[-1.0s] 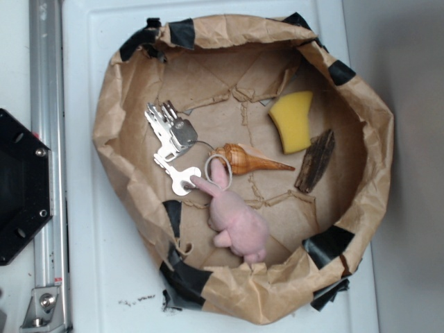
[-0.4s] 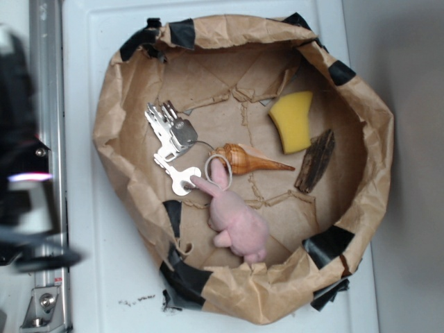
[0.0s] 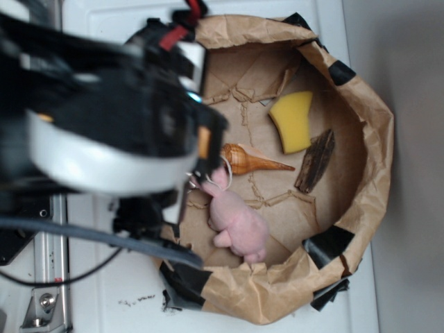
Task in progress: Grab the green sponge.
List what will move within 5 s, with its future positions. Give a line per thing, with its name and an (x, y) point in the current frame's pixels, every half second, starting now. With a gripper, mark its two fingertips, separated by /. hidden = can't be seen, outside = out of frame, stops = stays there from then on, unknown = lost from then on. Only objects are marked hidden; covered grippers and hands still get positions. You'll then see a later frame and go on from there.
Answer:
yellow sponge: (292, 121) hidden hidden hidden (295, 133) (298, 135) (301, 136) (302, 136) (304, 135) (304, 139) (304, 142)
orange spiral seashell: (248, 159) (248, 159) (248, 159) (246, 159) (243, 160) (235, 155) (230, 153) stops
robot's right gripper: (193, 101)/(177, 197) (272, 118)/(236, 182) (306, 108)/(264, 162) (314, 90)/(272, 146) (305, 96)/(276, 140) (289, 103)/(277, 130) (254, 103)/(253, 125) (254, 101)/(257, 136) (237, 101)/(279, 151) (255, 105)/(313, 131) (278, 130)/(335, 157)

